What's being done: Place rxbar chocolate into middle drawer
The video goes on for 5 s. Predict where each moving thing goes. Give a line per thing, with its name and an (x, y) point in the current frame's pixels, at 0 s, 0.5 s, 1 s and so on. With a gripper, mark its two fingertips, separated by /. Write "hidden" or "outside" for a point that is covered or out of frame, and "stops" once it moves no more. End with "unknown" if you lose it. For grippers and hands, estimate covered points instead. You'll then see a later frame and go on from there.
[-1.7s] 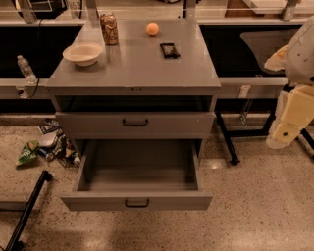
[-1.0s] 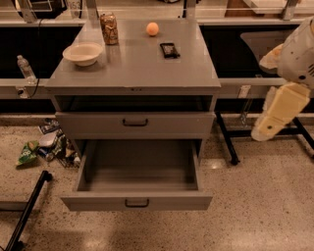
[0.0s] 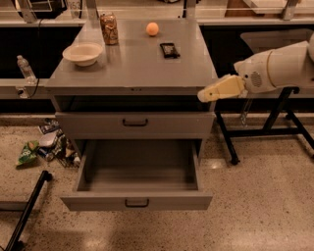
robot gripper with cream fingers: (201, 97)/(235, 71) (195, 91)/(231, 68) (187, 84)/(223, 65) (177, 77)/(212, 61) (171, 72)/(204, 57) (166, 66)/(197, 54) (162, 61)/(190, 50) (158, 58)/(184, 48) (156, 57)/(181, 48) (155, 55)/(177, 48) (159, 53)/(173, 49)

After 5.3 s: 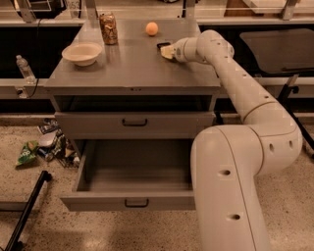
black rxbar chocolate bar: (168, 52) (168, 52) (168, 52) (168, 52) (168, 52) (168, 52) (168, 52) (167, 49) (166, 39) (166, 40) (174, 42)
robot gripper with cream fingers: (162, 52)/(171, 49) (162, 52)/(171, 49) (162, 52)/(171, 49) (162, 52)/(171, 49) (162, 52)/(171, 49) (162, 52)/(171, 49) (162, 52)/(171, 49) (161, 49)/(170, 46) (160, 41)/(170, 37) (160, 42)/(170, 38) (169, 43)/(179, 40)

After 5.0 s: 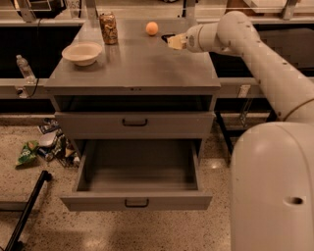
black rxbar chocolate bar: (174, 42) (177, 50) (177, 61) (180, 68) (184, 81) (186, 100) (186, 104) (180, 128) (174, 140) (167, 151) (159, 161)
robot gripper with cream fingers: (169, 43)/(179, 40) (171, 51)/(182, 48) (170, 61)/(182, 59) (171, 68)/(185, 67) (173, 81)/(188, 81) (176, 100)/(191, 100) (176, 103)/(192, 104) (171, 127)/(185, 130) (166, 139)/(179, 142) (160, 150)/(172, 154) (153, 158)/(163, 165)

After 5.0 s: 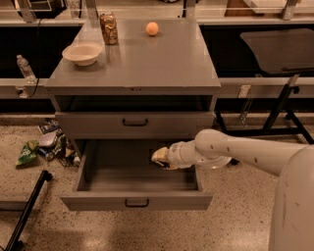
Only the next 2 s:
black rxbar chocolate bar: (159, 161) (148, 169) (145, 170) (146, 174) (149, 183)
robot gripper with cream fingers: (153, 158)/(163, 165) (142, 167)/(152, 173) (140, 168)/(150, 174) (140, 166)/(153, 175) (141, 160)/(163, 177)

